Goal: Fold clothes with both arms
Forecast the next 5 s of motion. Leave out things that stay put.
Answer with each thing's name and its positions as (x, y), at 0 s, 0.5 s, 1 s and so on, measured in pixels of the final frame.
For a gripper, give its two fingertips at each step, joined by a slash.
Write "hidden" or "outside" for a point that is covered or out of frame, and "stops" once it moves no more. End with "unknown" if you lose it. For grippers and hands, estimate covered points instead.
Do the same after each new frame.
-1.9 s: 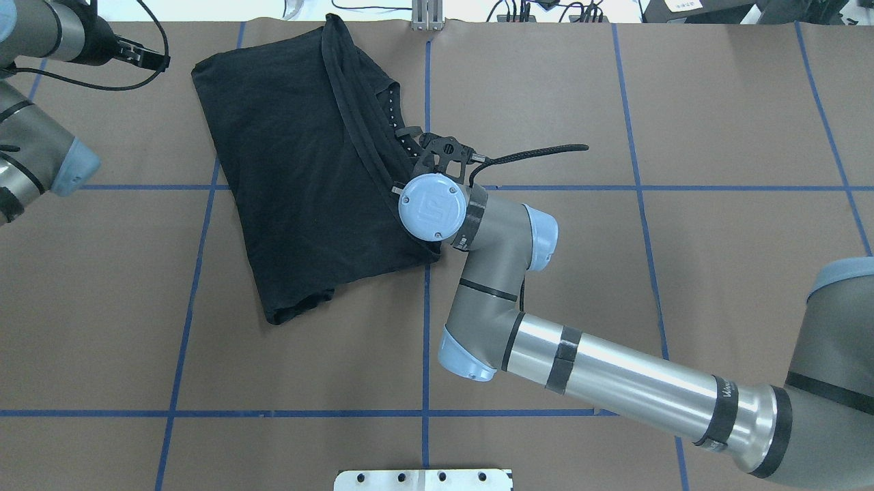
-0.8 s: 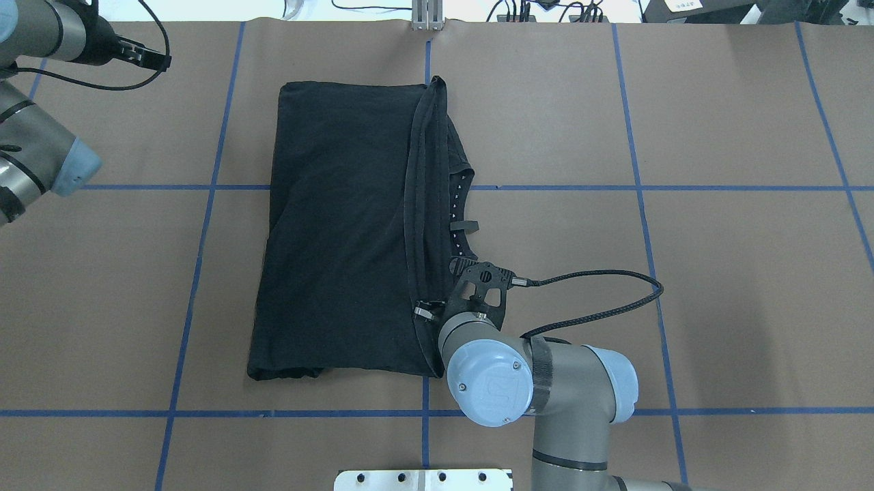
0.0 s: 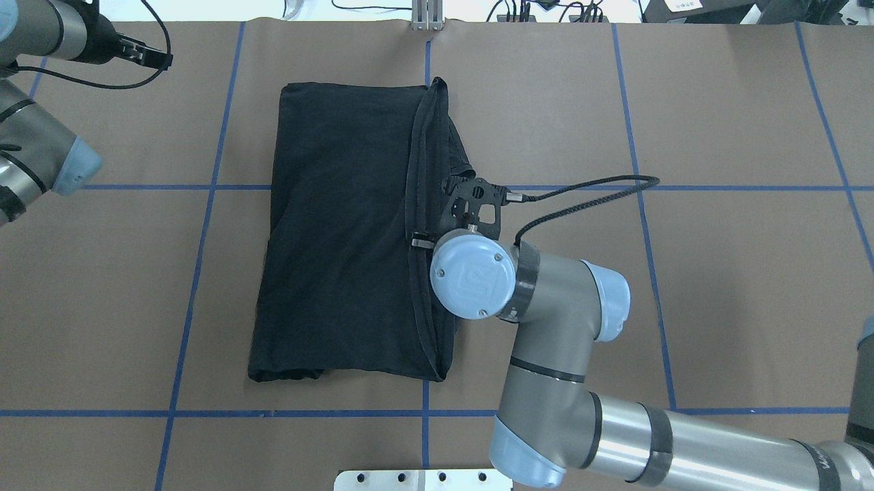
robot's right gripper: (427, 233)/(477, 242) (391, 172)/(441, 179) (388, 152)/(435, 152) (396, 165)/(440, 160) (401, 180)/(444, 174) (414, 184)/(456, 175) (432, 171)/(474, 158) (467, 173)/(509, 158) (435, 162)/(482, 151) (397, 226)/(444, 222) (405, 268)/(450, 263)

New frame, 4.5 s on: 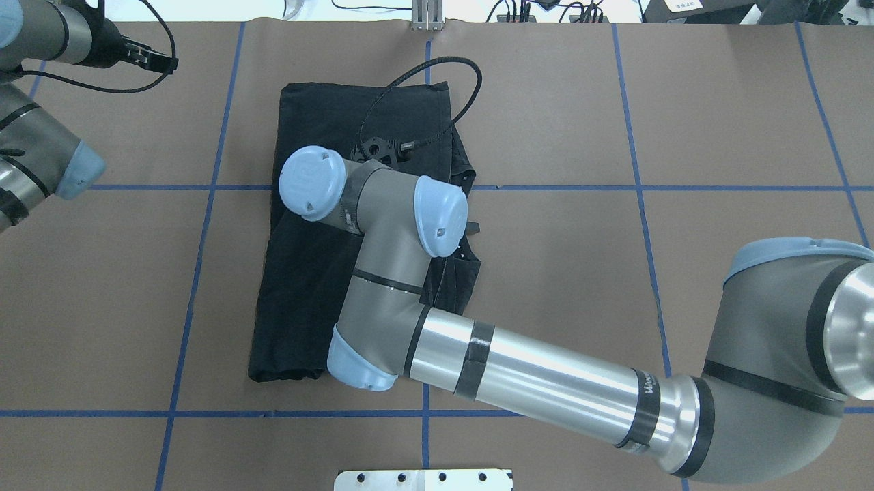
robot's left gripper: (131, 44)/(176, 65) (132, 44)/(177, 64) (132, 44)/(176, 64) (132, 44)/(177, 64) (138, 46)/(183, 60) (176, 113)/(219, 117) (201, 219)/(242, 221) (220, 312)/(262, 312) (235, 344)/(270, 343) (245, 353)/(270, 353) (253, 365)/(276, 365)
robot's right gripper: (397, 229)/(444, 226) (405, 269)/(450, 264) (428, 278)/(472, 271) (468, 283)/(513, 273) (472, 267)/(524, 257) (456, 250)/(514, 247) (466, 249)/(521, 250) (482, 255)/(535, 255) stops

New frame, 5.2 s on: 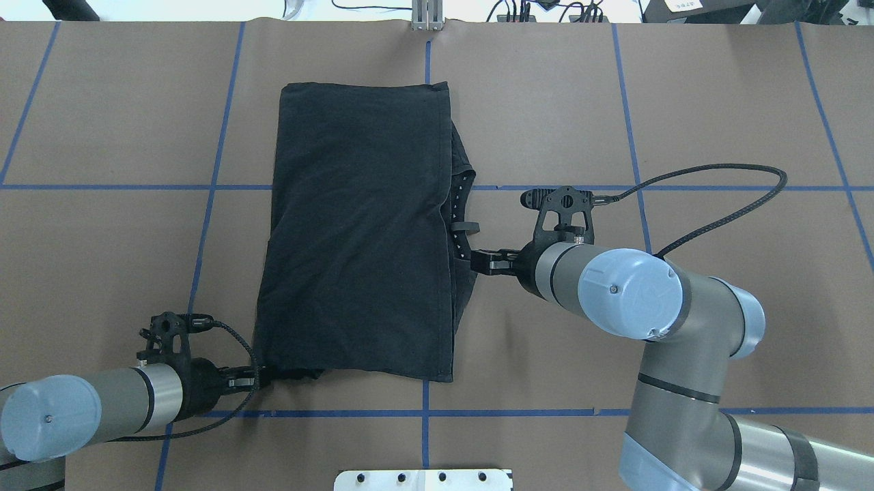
robot's left gripper: (258, 371)/(279, 371) (269, 374)/(270, 374) (268, 373)/(269, 373) (270, 373)/(271, 373) stops
robot's right gripper: (482, 256)/(535, 256) (481, 260)/(533, 260) (468, 279)/(519, 285) (442, 286)/(483, 300) (438, 286)/(471, 302) (437, 301)/(470, 317) (436, 307)/(464, 321) (439, 312)/(458, 322) (438, 316)/(458, 325) (441, 318)/(453, 323) (452, 319)/(454, 320)

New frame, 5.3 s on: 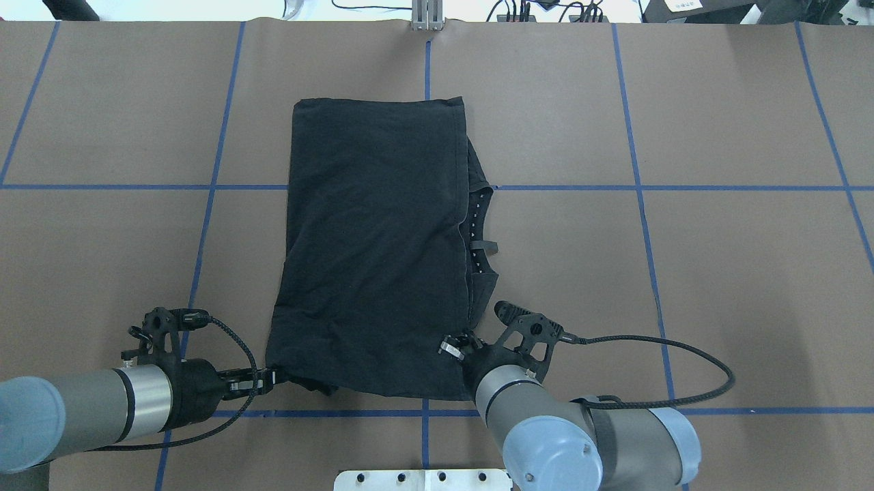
black t-shirt: (381, 251) (393, 270) (404, 285) (403, 255) (402, 228) (405, 220) (406, 214) stops
robot's left gripper: (284, 374)/(285, 374) (286, 396)/(287, 396) (299, 355)/(300, 355) (311, 259)/(312, 259) (309, 195)/(310, 194) (315, 155)/(316, 155) (319, 143)/(320, 143) (312, 144)/(324, 145) (279, 121)/(323, 126) (234, 102)/(279, 116) (231, 101)/(276, 115)
robot's right gripper: (464, 335)/(466, 336) (494, 377)/(496, 378) (499, 343)/(501, 344) (480, 271)/(481, 272) (476, 210)/(478, 210) (473, 174)/(475, 175) (473, 162)/(475, 163) (478, 161)/(481, 162) (449, 119)/(487, 132) (400, 155)/(450, 169) (396, 202)/(431, 211)

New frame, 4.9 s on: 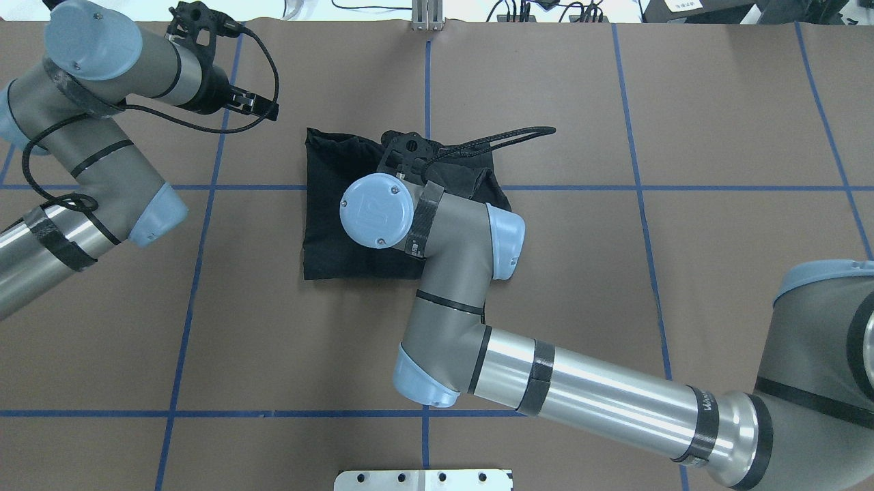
robot's left gripper: (231, 101)/(276, 115) (231, 100)/(276, 114) (229, 100)/(274, 115) (227, 101)/(272, 115) (186, 104)/(234, 121) (41, 87)/(93, 115) outside outside outside outside outside
robot's right gripper: (393, 199)/(433, 209) (427, 193)/(430, 194) (462, 130)/(462, 130) (465, 102)/(469, 103) (489, 108)/(524, 112) (606, 133)/(661, 130) (768, 165)/(826, 158) outside outside outside outside

